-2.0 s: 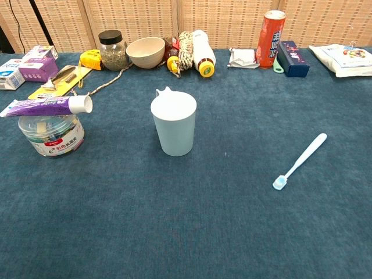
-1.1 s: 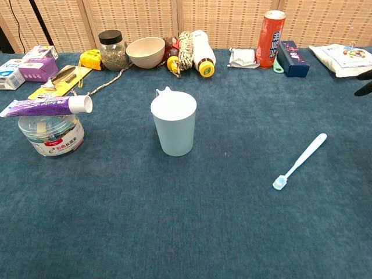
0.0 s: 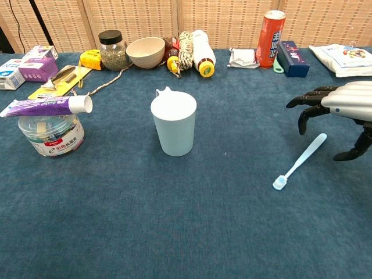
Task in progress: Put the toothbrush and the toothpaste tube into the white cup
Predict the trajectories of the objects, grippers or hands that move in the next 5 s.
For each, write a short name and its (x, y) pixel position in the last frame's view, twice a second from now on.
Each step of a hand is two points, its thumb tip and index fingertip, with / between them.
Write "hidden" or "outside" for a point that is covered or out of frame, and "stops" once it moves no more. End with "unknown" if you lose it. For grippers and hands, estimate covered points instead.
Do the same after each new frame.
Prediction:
light blue toothbrush: (301, 162) (301, 162) (301, 162) (304, 163) (305, 164) (311, 155) (323, 119) (309, 69) (253, 49) (211, 45) (199, 61)
right robot hand: (335, 158)/(302, 134) (320, 159)/(295, 139) (323, 158)/(308, 144) (325, 155)/(317, 148) (325, 156)/(320, 150) (333, 149)/(327, 141) (348, 110)/(342, 101) (337, 56)/(331, 45) (278, 33)/(271, 22) (234, 22)/(226, 12) (218, 35)/(207, 27)

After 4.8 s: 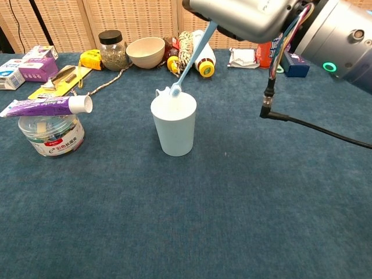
light blue toothbrush: (196, 53) (202, 73) (183, 87) (168, 98) stops
right robot hand: (218, 28)/(208, 19) (218, 47)/(205, 40) (260, 24)/(246, 18) (311, 3)/(296, 0) outside outside outside outside outside outside outside
left robot hand: outside outside outside outside outside outside outside (29, 109)/(62, 60) (46, 114)/(74, 75) (52, 113)/(73, 85) (57, 109)/(67, 91)

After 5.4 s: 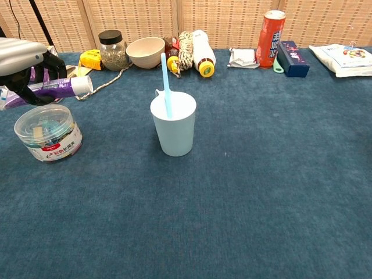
light blue toothbrush: (168, 98) (168, 98) (168, 98) (168, 98) (168, 98) (169, 98) hidden hidden hidden hidden (192, 106)
purple toothpaste tube: (46, 91) (43, 59) (65, 18) (127, 35) (148, 58) (159, 72) (166, 83) (167, 91) (166, 98) (166, 110) (166, 110)
white cup: (174, 122) (174, 122) (174, 122) (174, 122) (174, 122) (174, 122) (176, 122) (179, 123) (181, 123) (177, 124) (177, 124)
left robot hand: (54, 99)/(63, 81) (48, 68)/(59, 48) (60, 26)/(77, 10) (120, 34)/(138, 22) (143, 48)/(158, 35) (156, 59)/(165, 44) (163, 68)/(171, 53) (164, 72)/(170, 58) (164, 74)/(166, 60) (146, 53)/(158, 38) (137, 0)/(166, 0)

